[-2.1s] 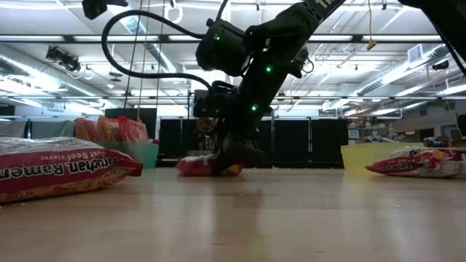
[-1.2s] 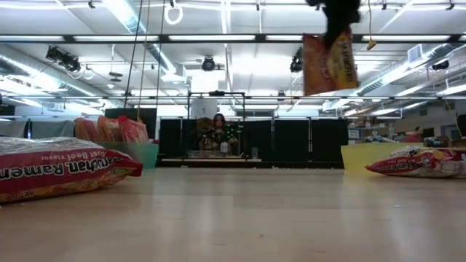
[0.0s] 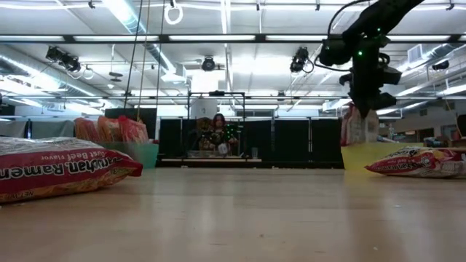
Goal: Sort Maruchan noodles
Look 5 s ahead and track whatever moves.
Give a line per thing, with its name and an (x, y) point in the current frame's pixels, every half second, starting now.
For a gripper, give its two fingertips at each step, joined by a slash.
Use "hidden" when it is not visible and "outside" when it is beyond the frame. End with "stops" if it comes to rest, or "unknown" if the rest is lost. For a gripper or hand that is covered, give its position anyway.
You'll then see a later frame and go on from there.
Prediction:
red Maruchan ramen packet: (360, 128) (365, 133) (365, 145) (360, 147) stops
red Maruchan ramen packet: (421, 162) (421, 162) (421, 162) (421, 162) (421, 162) (421, 162) (408, 157) (377, 144) (345, 131) (354, 135) (363, 138)
robot's right gripper: (363, 116)/(364, 117) (372, 118)/(373, 119) (360, 135)/(362, 137) (356, 117)/(362, 122) (343, 100)/(354, 103) (445, 101)/(430, 102) outside/(441, 144) (451, 172)/(438, 166) (349, 106)/(349, 107) (368, 74)/(368, 74) (361, 115)/(361, 116)

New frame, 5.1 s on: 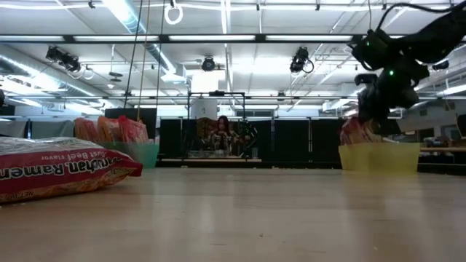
red Maruchan ramen packet: (365, 139) (366, 137) (366, 139) (367, 148) stops
robot's right gripper: (361, 121)/(361, 122) (364, 118)/(369, 125) (361, 104)/(370, 112) (355, 103)/(365, 111) (368, 133)/(382, 134) (379, 163)/(383, 163) (375, 164)/(376, 164) (356, 127)/(369, 128) (359, 73)/(373, 83) outside outside

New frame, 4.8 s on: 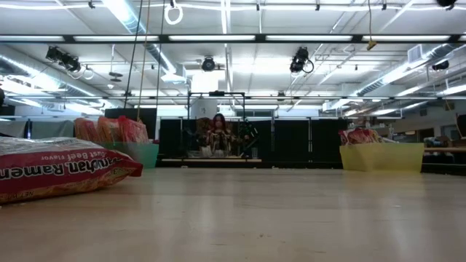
red Maruchan ramen packet: hidden hidden hidden hidden (386, 118) (375, 101) (375, 125) (381, 140) (385, 146) stops
robot's right gripper: outside outside outside outside (462, 106)/(460, 106) (369, 74)/(369, 73) (377, 104)/(377, 104) (390, 120)/(391, 118) (318, 84)/(321, 87) (243, 46)/(249, 64) (169, 59)/(185, 88)

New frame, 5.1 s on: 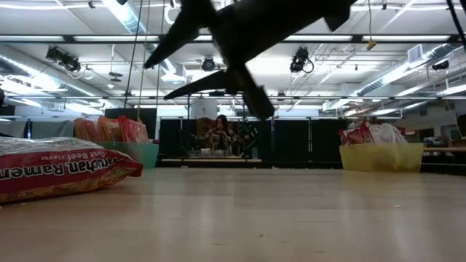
red Maruchan roast beef ramen packet: (52, 169) (55, 168) (58, 168) (63, 167) (70, 165) (149, 156) (313, 149) (390, 167) (389, 162) (380, 128) (370, 94)
robot's right gripper: (153, 65)/(171, 94) (124, 144)/(141, 172) (125, 147)/(140, 173) (109, 115)/(131, 132) (131, 151)/(138, 151) (162, 177)/(162, 177) (325, 97)/(324, 98) (380, 101)/(368, 112) (346, 136)/(326, 155) (361, 162)/(344, 172) (362, 101)/(362, 102)

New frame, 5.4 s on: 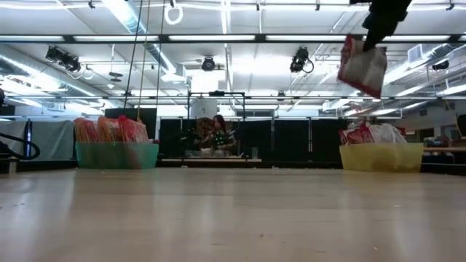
red Maruchan ramen packet: (385, 146) (385, 146) (385, 146) (383, 146) (380, 146) (377, 146) stops
red Maruchan roast beef ramen packet: (363, 66) (380, 101) (392, 128) (394, 139) (394, 141) (395, 143) (394, 143) (394, 143) (397, 143) stops
robot's right gripper: (365, 51)/(365, 51) (387, 87)/(387, 86) (388, 99)/(388, 99) (387, 126)/(387, 126) (400, 132)/(400, 131) (383, 127)/(385, 127) (385, 126)/(389, 128) (385, 126)/(389, 126) (400, 122)/(404, 121) (322, 51)/(324, 55) outside

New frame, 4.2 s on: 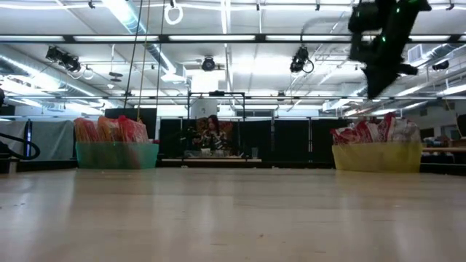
robot's left gripper: outside outside outside outside (146, 40)/(139, 30) (140, 64)/(133, 53) (128, 61)/(119, 50) (128, 55)/(123, 48) (117, 63)/(106, 56) (114, 50)/(102, 41) (115, 49)/(102, 40)
robot's right gripper: (373, 102)/(377, 103) (314, 21)/(314, 27) outside (330, 0)/(325, 5) (357, 15)/(353, 19) (393, 18)/(387, 23) (375, 41)/(370, 46) stops

